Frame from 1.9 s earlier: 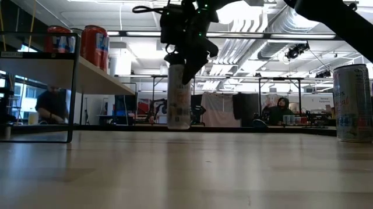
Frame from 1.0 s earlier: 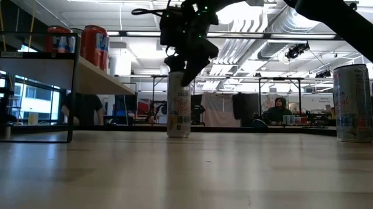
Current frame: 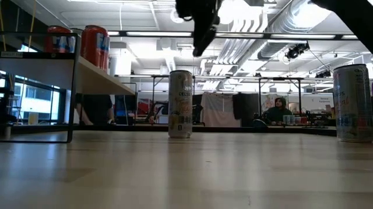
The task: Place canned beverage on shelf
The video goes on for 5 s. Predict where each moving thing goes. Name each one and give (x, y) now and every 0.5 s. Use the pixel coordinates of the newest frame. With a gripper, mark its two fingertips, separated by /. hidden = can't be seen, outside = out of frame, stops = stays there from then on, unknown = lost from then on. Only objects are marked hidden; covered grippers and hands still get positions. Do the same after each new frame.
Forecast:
white slim Celsius can: (180, 105) (180, 105) (180, 105) (180, 105) (180, 105) (180, 105) (180, 105) (177, 97) (168, 84) (134, 47) (111, 49)
robot's left gripper: outside (162, 9)/outside (176, 52)/(187, 41) (180, 63)/(195, 53) (180, 67)/(196, 61) (179, 77)/(194, 73) (176, 85)/(191, 79) (178, 84)/(188, 81) (169, 63)/(178, 58) (128, 32)/(140, 28) (105, 33)/(119, 31)
robot's right gripper: (196, 48)/(198, 56) (221, 10)/(231, 15) outside outside outside outside outside outside outside outside outside/(240, 0)

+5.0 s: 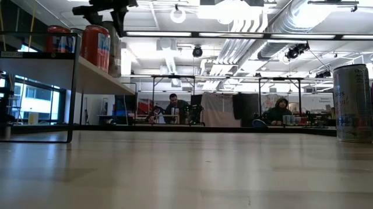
white slim Celsius can: (111, 49) (107, 51) (105, 53) (104, 53) (106, 54) stops
robot's left gripper: (105, 33)/(119, 31) (102, 36)/(116, 35) (103, 37)/(117, 36) (99, 40)/(114, 38) (100, 40)/(115, 39) (101, 42)/(116, 40) (99, 41)/(117, 39) (100, 39)/(118, 37) (104, 30)/(122, 26) (106, 21)/(123, 17) (131, 5)/outside
robot's right gripper: outside/(240, 0) (224, 7)/(232, 12) (217, 9)/(225, 13) (216, 8)/(224, 13) (216, 8)/(224, 13) (216, 7)/(224, 13) (216, 7)/(224, 13) (216, 8)/(225, 14) (216, 8)/(225, 14) (217, 8)/(226, 14) (227, 13)/(236, 18)

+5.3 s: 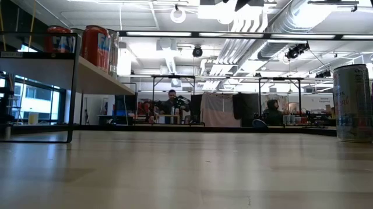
white slim Celsius can: (353, 103) (353, 103) (353, 103) (353, 103) (353, 103) (353, 103) (353, 103) (353, 103) (352, 103) (351, 103) (329, 91)
robot's right gripper: (225, 4)/(235, 13) outside/(233, 1) outside (289, 17)/(306, 26) (314, 29)/(328, 37) (316, 34)/(321, 40) (334, 62)/(343, 64) (325, 58)/(352, 60) (331, 81)/(366, 81) (334, 89)/(363, 88) (321, 77)/(344, 78)

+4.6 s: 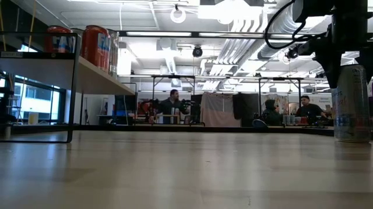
white slim Celsius can: (350, 103) (324, 88) (266, 93) (208, 99) (187, 103) (189, 105) stops
robot's left gripper: outside outside outside outside outside outside outside outside outside (183, 21)/(190, 9) (196, 47)/(200, 37)
robot's right gripper: (335, 89)/(362, 88) (312, 73)/(334, 75) (241, 61)/(249, 65) (199, 79)/(195, 81) (198, 93)/(191, 95) (196, 92)/(190, 95) (197, 83)/(191, 87) (211, 73)/(207, 79) (220, 34)/(223, 42) outside/(245, 6) outside

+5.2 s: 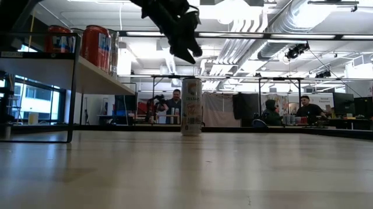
white slim Celsius can: (191, 107) (191, 107) (191, 107) (191, 107) (191, 107) (191, 107) (191, 107) (191, 107) (183, 65) (156, 32) (118, 41)
robot's left gripper: (195, 57)/(200, 48) (197, 67)/(201, 59) (190, 73)/(196, 67) (192, 73)/(196, 66) (195, 82)/(199, 77) (193, 86)/(198, 81) (194, 87)/(198, 83) (193, 85)/(197, 81) (183, 48)/(190, 43) (152, 11)/(161, 6) (111, 23)/(122, 22)

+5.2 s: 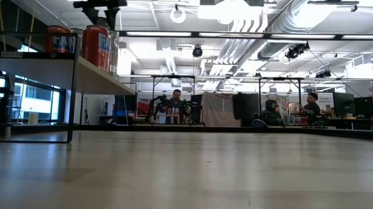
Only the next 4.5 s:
robot's left gripper: (99, 25)/(111, 25) (95, 32)/(107, 32) (94, 44)/(106, 44) (94, 49)/(106, 50) (95, 49)/(106, 49) (94, 48)/(106, 49) (93, 48)/(106, 49) (91, 48)/(106, 49) (92, 43)/(107, 43) (91, 43)/(106, 43)

